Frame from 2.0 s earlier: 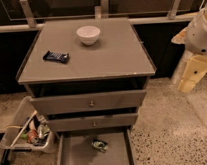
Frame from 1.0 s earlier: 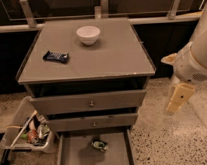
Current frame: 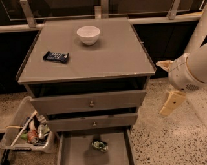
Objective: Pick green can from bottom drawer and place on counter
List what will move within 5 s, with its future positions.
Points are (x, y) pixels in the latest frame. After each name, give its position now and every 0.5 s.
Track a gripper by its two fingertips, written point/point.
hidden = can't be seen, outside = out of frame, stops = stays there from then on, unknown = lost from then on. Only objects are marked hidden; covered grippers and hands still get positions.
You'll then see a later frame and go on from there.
robot gripper with yellow fingers: (156, 64)/(162, 116) (149, 72)/(154, 122) (140, 85)/(143, 130) (139, 89)/(141, 132) (135, 97)/(136, 138) (130, 107)/(130, 145) (126, 117)/(125, 153) (124, 119)/(123, 154) (121, 122)/(118, 156) (118, 125)/(115, 156) (117, 127)/(114, 157)

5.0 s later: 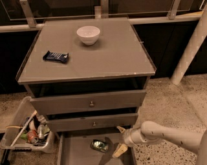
robot gripper with yellow fingers: (117, 127)/(114, 157) (116, 129)/(113, 158) (115, 130)/(112, 158) (115, 131)/(111, 159) (114, 132)/(110, 159) (113, 133)/(109, 160) (111, 134)/(106, 160) (109, 134)/(104, 159) (106, 135)/(101, 160) (105, 136)/(100, 160) (103, 140)/(99, 157)

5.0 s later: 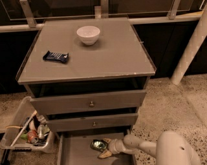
green can: (100, 146) (99, 146) (99, 146) (99, 146) (100, 146) (103, 145) (106, 143) (110, 140) (113, 136) (114, 128) (115, 127)
robot gripper with yellow fingers: (103, 140)/(99, 157) (103, 140)/(99, 155) (103, 141)/(100, 152) (103, 141)/(100, 153) (103, 141)/(100, 153) (106, 140)/(103, 152) (109, 139)/(106, 151) (113, 135)/(111, 148) (115, 130)/(114, 144) (116, 122)/(116, 137) (117, 121)/(116, 136)

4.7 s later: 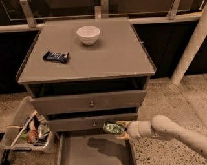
green can: (114, 128) (115, 127) (115, 122) (116, 116) (116, 111) (116, 108) (116, 98) (116, 90) (114, 85) (120, 69) (120, 59)
robot gripper with yellow fingers: (116, 122)/(116, 137) (117, 120)/(117, 135) (117, 116)/(118, 131) (116, 109)/(119, 125) (116, 102)/(120, 120) (116, 99)/(120, 117) (116, 89)/(121, 108) (117, 81)/(122, 101) (115, 75)/(120, 95) (121, 60)/(124, 80) (122, 51)/(123, 69)

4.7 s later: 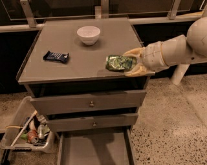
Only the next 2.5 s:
green can: (121, 63) (119, 56) (117, 49) (115, 46) (112, 50) (111, 50)
robot gripper with yellow fingers: (123, 55)/(125, 74) (122, 49)/(122, 67) (120, 42)/(119, 59) (118, 39)/(116, 55) (115, 43)/(113, 58) (115, 43)/(113, 58)

